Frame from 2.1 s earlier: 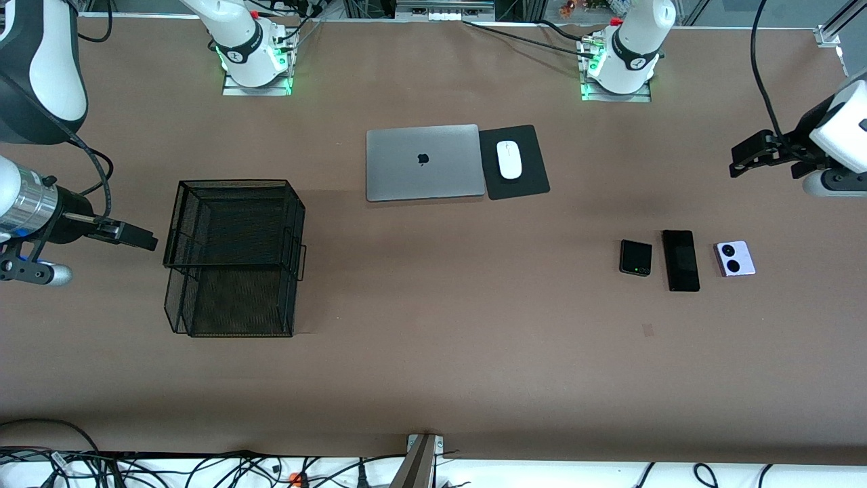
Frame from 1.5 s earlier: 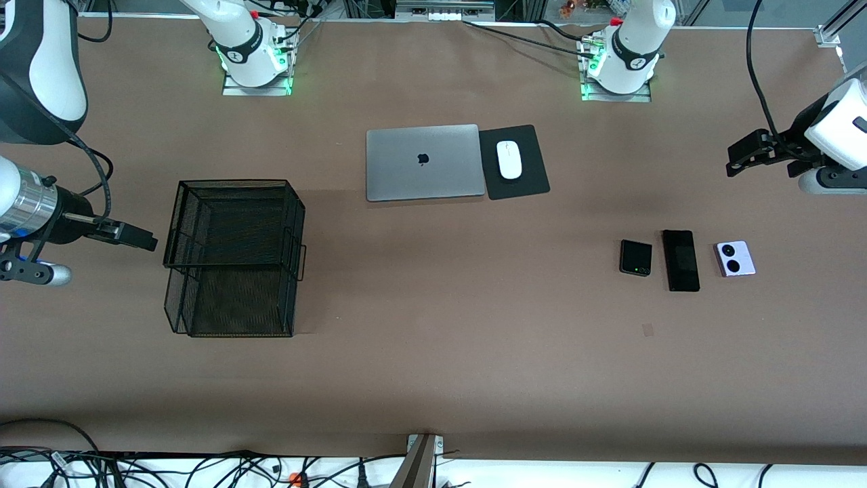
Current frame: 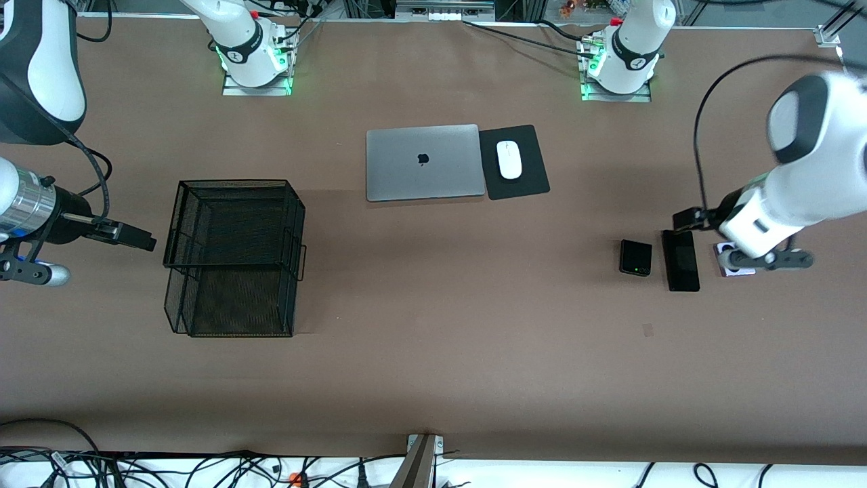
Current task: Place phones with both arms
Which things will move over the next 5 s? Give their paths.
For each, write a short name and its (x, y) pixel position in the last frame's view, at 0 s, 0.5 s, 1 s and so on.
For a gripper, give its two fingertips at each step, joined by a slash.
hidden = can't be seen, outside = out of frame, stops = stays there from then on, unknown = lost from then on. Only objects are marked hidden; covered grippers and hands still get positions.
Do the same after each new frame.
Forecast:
small square black folding phone: (635, 258) (635, 258) (635, 258) (635, 258) (635, 258) (635, 258) (635, 258) (633, 259) (617, 265) (563, 269) (505, 265)
robot's left gripper: (674, 229)/(719, 230) (635, 259)/(673, 266) (618, 262)/(653, 270) (618, 258)/(652, 265) (616, 254)/(650, 261) (616, 254)/(650, 261) (616, 255)/(649, 262) (619, 257)/(647, 262) (610, 264)/(639, 267) (546, 266)/(577, 269) (474, 267)/(505, 268)

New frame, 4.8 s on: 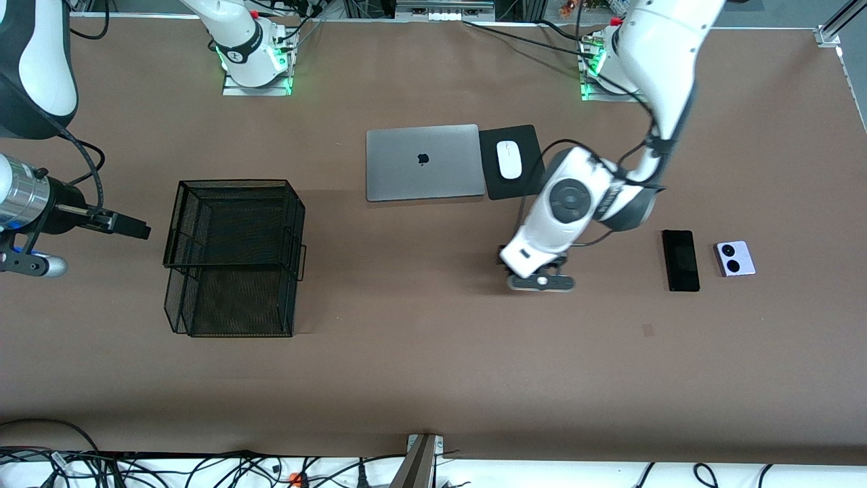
small square black folding phone: (524, 267) (485, 264) (456, 265) (454, 273) stops
robot's left gripper: (507, 266)/(538, 267) (448, 263)/(477, 264) (432, 266)/(461, 264) (434, 277)/(464, 274) (447, 276)/(482, 271) (513, 276)/(553, 276) (605, 269)/(647, 276) (663, 263)/(703, 271) (682, 258)/(720, 263) (667, 255)/(702, 257) (660, 255)/(695, 257)
robot's right gripper: (100, 224)/(146, 235) (100, 222)/(146, 233) (99, 222)/(146, 233) (98, 222)/(145, 233) (104, 222)/(150, 232) (171, 231)/(219, 234) (313, 255)/(358, 255) (414, 262)/(451, 260) (435, 261)/(471, 258) (438, 267)/(473, 261) (440, 272)/(474, 265)

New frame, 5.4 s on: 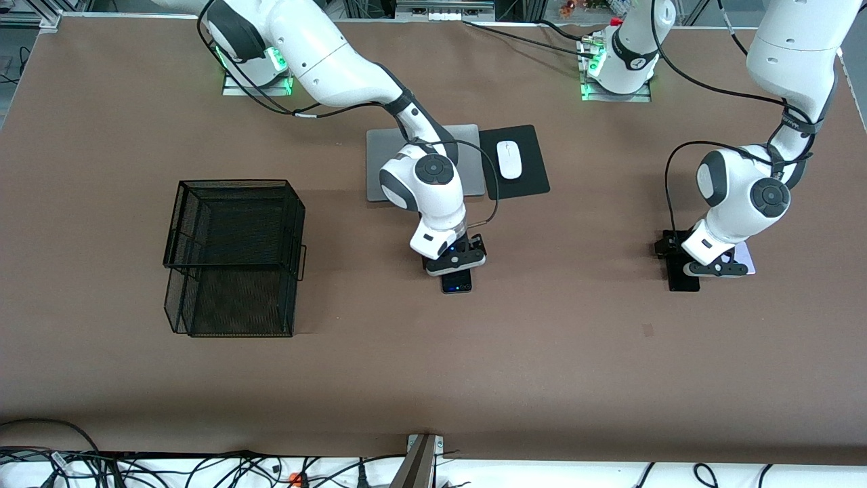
small square black folding phone: (455, 275) (457, 276) (450, 281) (383, 291) (288, 276) (234, 228) (202, 204) (199, 209) (204, 213) stops
long black smartphone: (680, 260) (680, 260) (680, 260) (681, 261) (662, 264) (619, 271) (560, 270) (492, 265) (448, 267) (435, 269) (436, 274)
robot's left gripper: (660, 256)/(694, 257) (659, 256)/(693, 257) (663, 257)/(691, 258) (663, 257)/(692, 258) (662, 262)/(691, 262) (619, 273)/(648, 270) (542, 265)/(572, 262) (465, 258)/(495, 256) (431, 262)/(460, 261) (420, 265)/(448, 264) (417, 268)/(452, 266)
robot's right gripper: (440, 273)/(474, 265) (441, 273)/(474, 265) (441, 276)/(469, 269) (380, 286)/(416, 285) (224, 269)/(266, 270) (196, 216)/(233, 219) (188, 191)/(221, 197) (190, 198)/(222, 205) (193, 200)/(224, 207) (186, 202)/(224, 211) (167, 207)/(208, 217)

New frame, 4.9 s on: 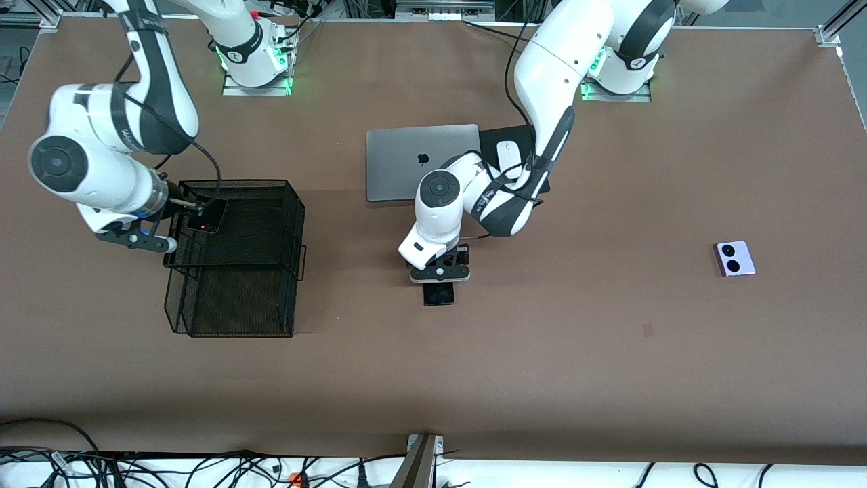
long black smartphone: (436, 274) (436, 274) (436, 274) (436, 274) (436, 274) (436, 274) (436, 274) (436, 274) (438, 274) (429, 276) (374, 271)
robot's left gripper: (419, 268)/(451, 267) (430, 266)/(466, 263) (491, 269)/(531, 269) (598, 272)/(642, 279) (688, 273)/(733, 284) (743, 271)/(786, 272) (728, 265)/(764, 262) (726, 254)/(760, 249) (721, 253)/(755, 248) (716, 257)/(750, 253) (720, 264)/(754, 261)
robot's right gripper: (172, 207)/(212, 216) (182, 210)/(223, 218) (244, 233)/(288, 233) (374, 265)/(415, 264) (415, 282)/(451, 277) (421, 283)/(456, 276) (420, 282)/(455, 275) (421, 280)/(455, 273) (425, 283)/(455, 276) (421, 283)/(450, 278) (361, 283)/(396, 279)

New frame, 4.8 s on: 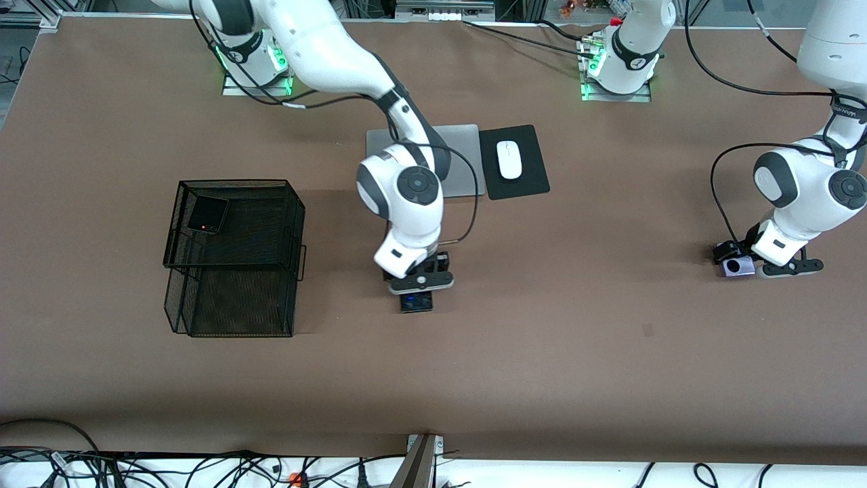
long black smartphone: (416, 278) (329, 264) (260, 236) (238, 204) (245, 202) (250, 212) stops
lilac folding phone: (734, 259) (736, 259) (737, 259) (738, 260) (732, 264) (707, 271) (650, 270) (572, 261) (508, 260) (469, 271) hidden
robot's left gripper: (717, 262)/(751, 258) (722, 263)/(756, 260) (719, 264)/(753, 261) (721, 265)/(750, 262) (717, 271)/(745, 265) (702, 279)/(730, 270) (640, 280)/(671, 273) (558, 261)/(591, 262) (487, 255)/(520, 256) (445, 267)/(477, 271) (424, 272)/(454, 276)
robot's right gripper: (399, 284)/(430, 281) (302, 271)/(340, 268) (223, 238)/(262, 237) (224, 204)/(256, 205) (229, 207)/(261, 208) (240, 220)/(271, 221) (238, 221)/(274, 223) (211, 224)/(252, 227) (185, 237)/(226, 243) (171, 244)/(211, 254) (173, 244)/(213, 253)

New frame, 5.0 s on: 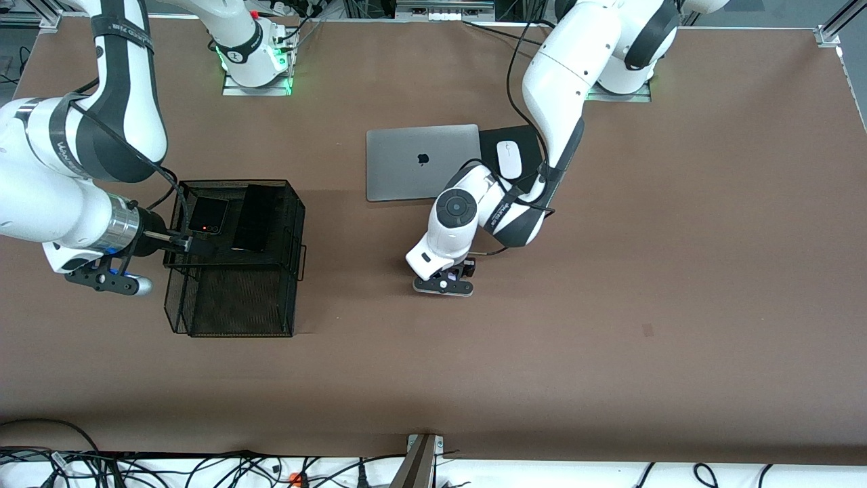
lilac folding phone: hidden hidden (442, 274) (442, 274) (442, 274) (442, 274) (442, 274) (442, 274) (439, 277) (348, 286) (258, 295)
robot's left gripper: (424, 272)/(454, 275) (424, 278)/(459, 279) (471, 279)/(510, 278) (551, 277)/(596, 274) (670, 249)/(726, 249) (726, 203)/(787, 208) (797, 171)/(861, 181) (769, 178)/(828, 188) (755, 166)/(813, 175) (742, 170)/(799, 179) (730, 169)/(786, 178)
robot's right gripper: (173, 244)/(213, 253) (177, 241)/(217, 250) (201, 238)/(242, 245) (326, 251)/(367, 255) (412, 269)/(450, 268) (425, 279)/(461, 276) (423, 281)/(459, 276) (424, 279)/(459, 274) (429, 281)/(459, 276) (390, 282)/(424, 282) (231, 296)/(272, 297)

